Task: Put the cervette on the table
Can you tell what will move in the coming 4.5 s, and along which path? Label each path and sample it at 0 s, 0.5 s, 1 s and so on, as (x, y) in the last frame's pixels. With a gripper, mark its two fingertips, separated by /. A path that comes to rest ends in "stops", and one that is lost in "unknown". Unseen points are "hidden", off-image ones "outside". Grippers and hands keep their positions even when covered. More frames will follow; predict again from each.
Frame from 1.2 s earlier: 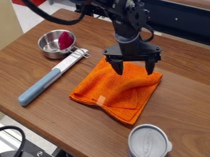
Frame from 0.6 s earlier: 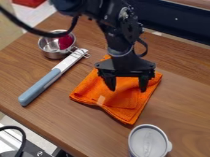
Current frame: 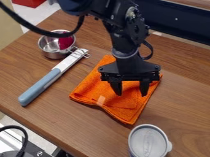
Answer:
orange cloth: (117, 89) (117, 89) (117, 89) (117, 87) (121, 80) (126, 71) (131, 62) (134, 66) (136, 70) (138, 73)
black robot gripper: (119, 96)/(144, 96) (124, 104)/(131, 104) (122, 109)/(126, 110) (121, 110)/(125, 110) (128, 100)/(132, 101) (137, 89)/(140, 90) (145, 78)/(148, 78) (149, 80)/(152, 80) (152, 82)/(156, 82) (155, 84)/(160, 84)

